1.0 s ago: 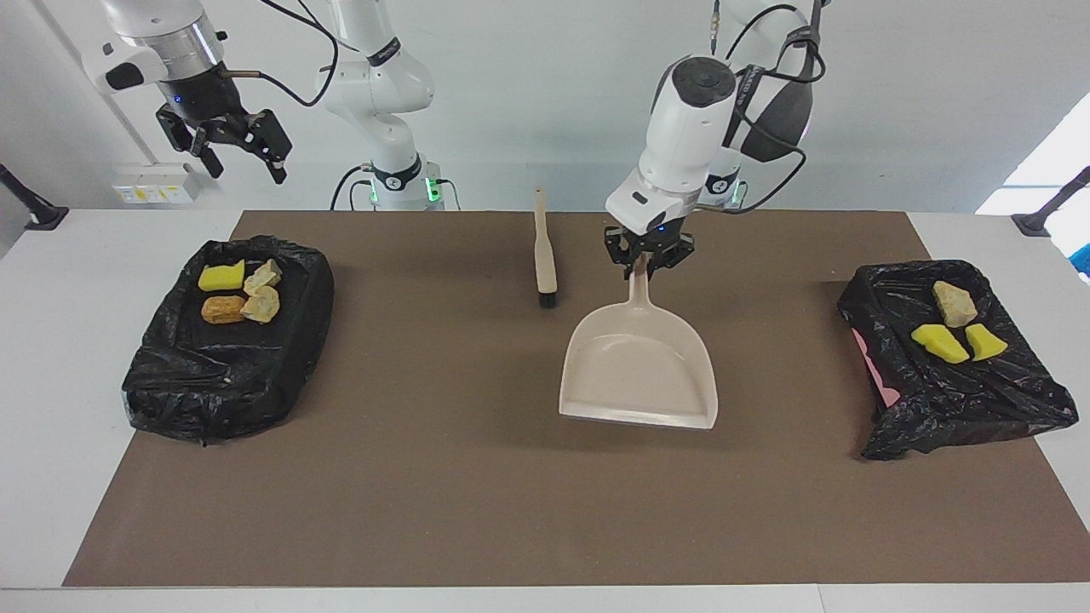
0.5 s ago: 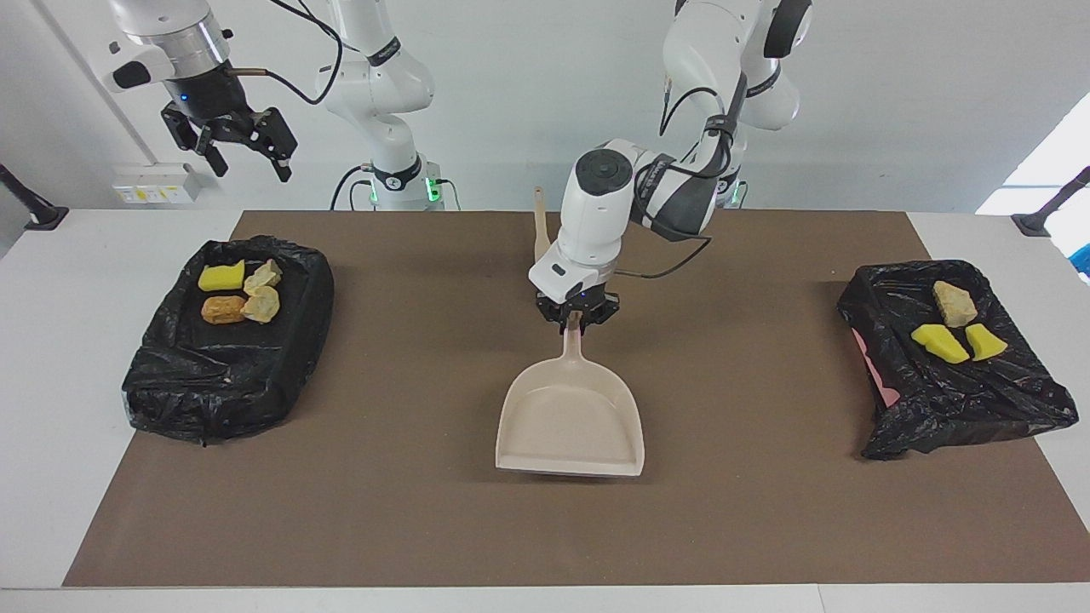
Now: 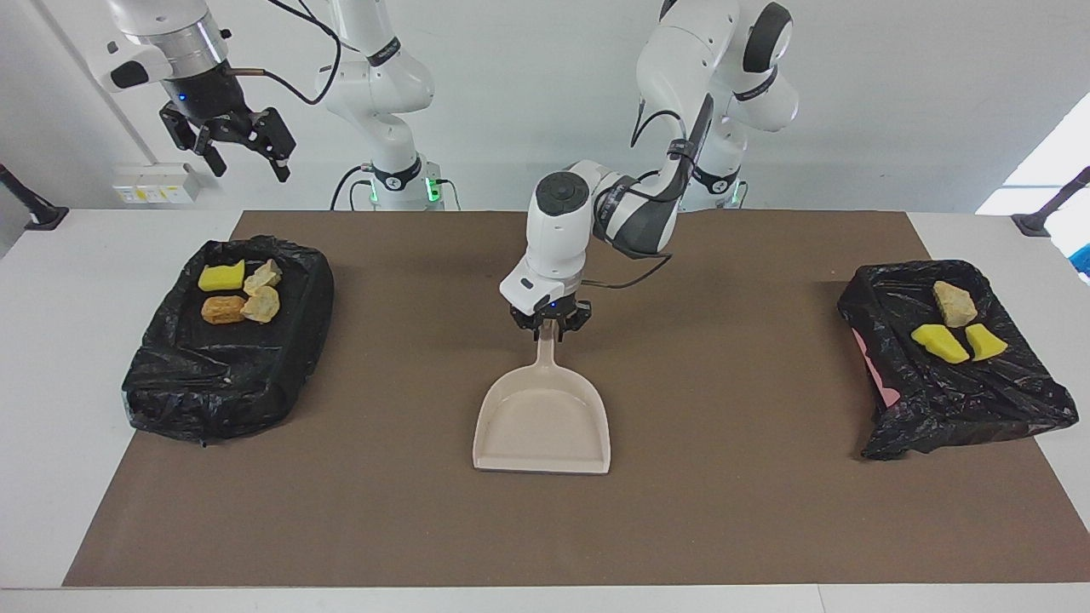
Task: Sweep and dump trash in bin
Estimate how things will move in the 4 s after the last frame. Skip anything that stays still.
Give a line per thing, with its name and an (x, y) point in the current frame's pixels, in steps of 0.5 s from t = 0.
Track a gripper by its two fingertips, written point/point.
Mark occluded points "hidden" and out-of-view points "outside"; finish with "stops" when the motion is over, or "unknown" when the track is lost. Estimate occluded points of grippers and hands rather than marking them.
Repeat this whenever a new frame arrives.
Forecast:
robot's left gripper: (537, 337)/(559, 338) (571, 328)/(622, 325) (685, 322)/(739, 318) (788, 298)/(844, 298) (856, 260)/(913, 260) (837, 238)/(895, 240) (840, 218)/(899, 221) stops

